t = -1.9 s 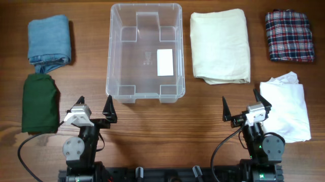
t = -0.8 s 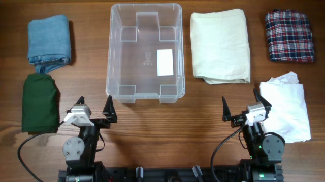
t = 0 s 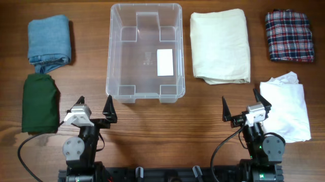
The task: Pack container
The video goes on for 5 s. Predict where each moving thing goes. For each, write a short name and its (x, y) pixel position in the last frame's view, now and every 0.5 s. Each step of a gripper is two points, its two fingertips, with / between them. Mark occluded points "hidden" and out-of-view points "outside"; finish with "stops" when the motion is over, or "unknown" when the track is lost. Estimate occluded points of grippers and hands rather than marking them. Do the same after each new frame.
folded cream cloth: (220, 47) (220, 47) (220, 47) (220, 47) (220, 47) (220, 47) (220, 47) (220, 47) (220, 47) (215, 46) (212, 47)
robot's right gripper: (224, 97)/(252, 89) (227, 74)/(255, 65) (221, 46)/(245, 41) (238, 39)/(262, 39) (251, 27)/(271, 28) (249, 38)/(264, 39) (244, 48)/(258, 49) (240, 51)/(254, 52) (230, 47)/(244, 47) (226, 43)/(237, 43) (227, 45)/(228, 46)

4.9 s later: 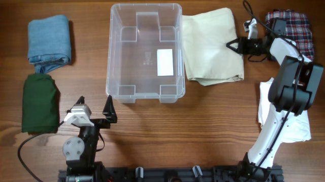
folded cream cloth: (212, 47) (211, 48) (230, 43) (229, 41) (222, 37) (201, 26) (170, 23) (141, 29) (133, 35) (135, 41) (134, 44)
robot's right gripper: (227, 45)/(229, 46) (227, 46)/(228, 47) (245, 33)/(247, 33) (243, 35)/(246, 35) (236, 13)/(239, 13) outside outside (138, 3)/(141, 2) (130, 11)/(133, 11) (132, 25)/(135, 26) (133, 28)/(136, 28)

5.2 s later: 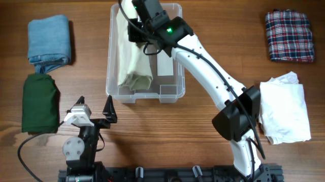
folded cream cloth: (134, 44) (135, 49) (140, 48) (137, 46) (132, 47) (135, 48) (141, 50) (147, 50) (148, 49) (140, 46) (134, 42)
robot's right gripper: (130, 30)/(133, 30) (135, 35)/(138, 35) (141, 33)/(144, 33) (127, 33)/(130, 32) (123, 34)/(126, 33) (129, 37)/(131, 36) (147, 39)/(150, 39) (157, 38)/(160, 38) (155, 39)/(158, 39) (137, 33)/(140, 32) (131, 22)/(134, 22)

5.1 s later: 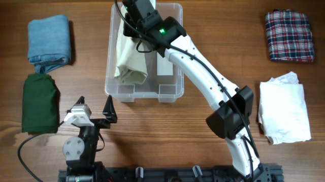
folded cream cloth: (133, 41) (134, 43) (137, 45) (141, 47) (151, 51) (152, 52) stops
robot's right gripper: (131, 22)/(134, 22) (132, 26)/(135, 26) (134, 29)/(137, 29) (147, 35)/(150, 35) (154, 37)/(171, 35) (168, 44)/(170, 43) (171, 60)/(171, 60) (171, 67)/(171, 67) (171, 67)/(171, 67) (172, 76)/(176, 74) (167, 80)/(168, 80)

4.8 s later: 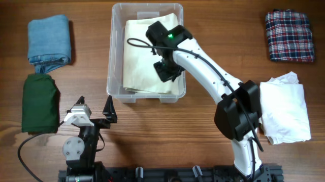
robot's right gripper: (169, 77)/(169, 77) (170, 81)/(170, 80) (168, 75)/(168, 75) (155, 57)/(168, 51) (223, 2)/(246, 4) (291, 6)/(305, 20) (316, 33)/(322, 52) (297, 48)/(300, 67) (278, 40)/(283, 59) (278, 41)/(281, 61) (273, 40)/(276, 60)

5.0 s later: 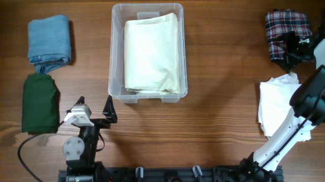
folded plaid cloth: (289, 36) (289, 35) (286, 34) (285, 33) (284, 33) (285, 33) (284, 32) (282, 31) (279, 29) (275, 28) (271, 28)
robot's right gripper: (273, 40)/(276, 60) (271, 36)/(276, 55) (255, 34)/(264, 50) (259, 26)/(269, 42) (305, 23)/(319, 41) (303, 48)/(314, 66) (300, 49)/(309, 66) (293, 40)/(301, 55) (283, 40)/(285, 45) (282, 43)/(282, 45) (280, 41)/(281, 42)

